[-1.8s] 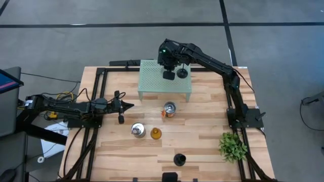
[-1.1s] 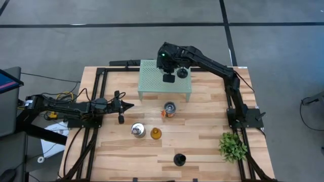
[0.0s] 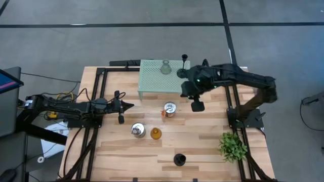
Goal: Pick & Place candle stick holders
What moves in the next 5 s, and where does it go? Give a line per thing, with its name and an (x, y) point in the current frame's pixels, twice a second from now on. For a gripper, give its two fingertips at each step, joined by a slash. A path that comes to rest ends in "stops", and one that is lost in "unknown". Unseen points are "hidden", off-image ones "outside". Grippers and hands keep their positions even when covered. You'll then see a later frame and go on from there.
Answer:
robot's left gripper: (134, 105)/(134, 105) (134, 105)/(134, 105) (134, 104)/(134, 105) (136, 105)/(136, 106) (138, 102)/(138, 102) (139, 110)/(139, 110) (137, 107)/(137, 107) (134, 117)/(134, 117) (134, 120)/(134, 121) (134, 120)/(135, 123) (135, 123)/(136, 127)
robot's right gripper: (181, 96)/(181, 96) (189, 98)/(189, 98) (193, 102)/(193, 102) (193, 107)/(193, 107) stops

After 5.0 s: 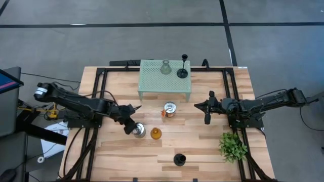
silver metal oil can: (138, 130) (139, 130) (141, 129) (142, 124) (144, 101) (147, 75) (148, 66) stops
robot's left gripper: (135, 123)/(136, 127) (137, 126)/(138, 128) (139, 125)/(139, 125) (138, 118)/(138, 118) (138, 92)/(138, 92) (143, 66)/(143, 66) (144, 57)/(144, 58) (145, 58)/(145, 59) (145, 58)/(145, 58) (145, 54)/(147, 55) (143, 57)/(143, 58)

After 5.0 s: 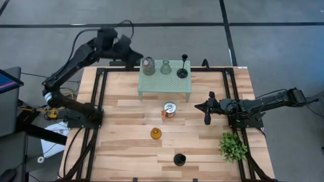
amber glass candle holder: (156, 133) (156, 133) (156, 133) (156, 133) (156, 133) (156, 133) (156, 133) (156, 132) (157, 130) (160, 116) (162, 92)
robot's left gripper: (143, 57)/(143, 58) (144, 104)/(144, 105) (146, 126)/(146, 126) (153, 131)/(152, 133) (154, 131)/(152, 136) (156, 132)/(154, 136) (156, 132)/(155, 135) (156, 131)/(156, 132) (155, 127)/(155, 127) (157, 114)/(157, 114) (158, 90)/(158, 90)

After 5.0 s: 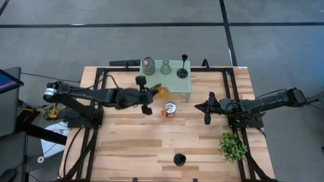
amber glass candle holder: (162, 92) (164, 82) (166, 81) stops
robot's left gripper: (158, 90)/(158, 90) (161, 76)/(161, 77) (165, 76)/(165, 76) (166, 76)/(166, 77) (166, 75)/(167, 77) (170, 77)/(171, 80) (163, 84)/(163, 87) (152, 107)/(152, 108) (140, 105)/(140, 105) (131, 108)/(131, 108) (131, 111)/(131, 111)

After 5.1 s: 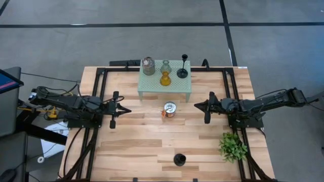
robot's right gripper: (194, 105)/(194, 105) (193, 106)/(193, 106) (192, 114)/(192, 114) (191, 143)/(191, 143) (190, 164)/(190, 164) (184, 165)/(184, 163) (185, 167)/(184, 160) (184, 164)/(183, 158) (182, 166)/(182, 160) (184, 165)/(184, 160) (185, 165)/(185, 159)

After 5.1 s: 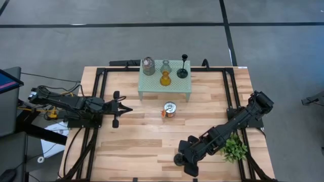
black candlestick holder: (180, 160) (180, 159) (181, 159) (180, 160) (180, 142) (180, 124) (181, 102) (183, 86) (183, 82) (181, 81) (179, 81)
robot's right gripper: (184, 164)/(185, 159) (185, 164)/(186, 160) (185, 160)/(185, 160) (187, 147)/(187, 147) (186, 139)/(186, 139) (189, 125)/(189, 125) (191, 96)/(191, 96) (191, 75)/(191, 75) (187, 72)/(187, 72) (187, 71)/(187, 71) (182, 70)/(182, 70)

